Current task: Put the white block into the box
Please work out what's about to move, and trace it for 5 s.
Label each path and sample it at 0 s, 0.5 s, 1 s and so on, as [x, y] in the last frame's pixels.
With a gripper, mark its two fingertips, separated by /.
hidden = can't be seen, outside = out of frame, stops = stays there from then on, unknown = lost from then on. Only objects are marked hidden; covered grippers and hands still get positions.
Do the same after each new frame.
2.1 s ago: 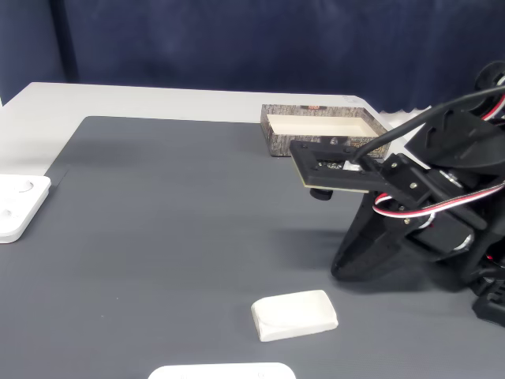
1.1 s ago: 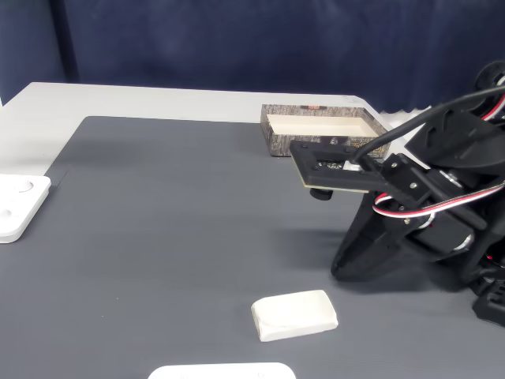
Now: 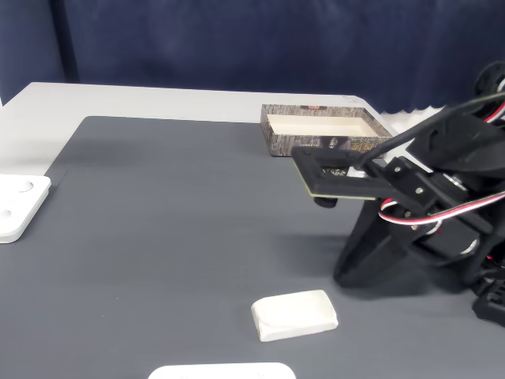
gripper: [346, 287]/[346, 286] [346, 278]/[346, 278] [324, 294]/[323, 293] [296, 301]/[296, 301] [303, 295]/[302, 294] [305, 297]/[304, 296] [301, 290]/[297, 275] [292, 290]/[285, 255] [284, 303]/[278, 263] [275, 315]/[270, 274] [279, 319]/[274, 281]

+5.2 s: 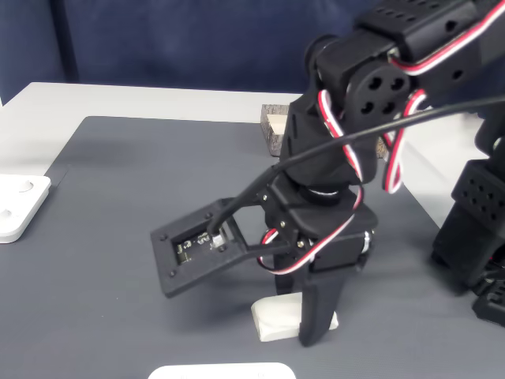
white block: [294, 315] [313, 311] [302, 274] [315, 211] [321, 149] [332, 109] [341, 114] [331, 113] [318, 122] [316, 130] [316, 133]
gripper: [283, 321]/[278, 289] [309, 320]/[304, 300] [294, 290]/[294, 272] [299, 210]/[307, 199] [309, 153]/[325, 151] [319, 101]/[333, 107] [330, 103]/[339, 110] [320, 101]/[327, 109] [307, 110]/[313, 118] [306, 118]/[313, 125] [304, 114]/[318, 131]

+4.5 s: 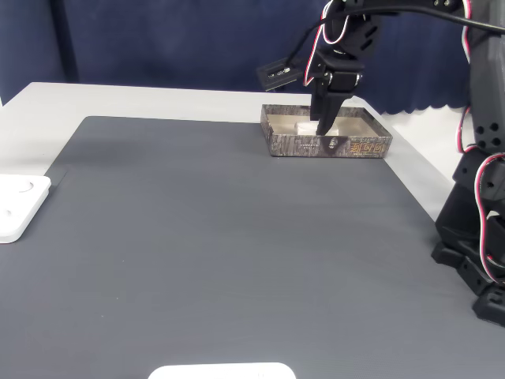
gripper: [306, 118]/[313, 125] [304, 114]/[318, 131] [299, 78]/[312, 92] [307, 94]/[308, 94] [317, 193]/[317, 193] [336, 245]/[336, 245] [333, 251]/[333, 250] [323, 253]/[323, 253] [326, 264]/[326, 263] [328, 265]/[328, 264] [334, 268]/[334, 268]

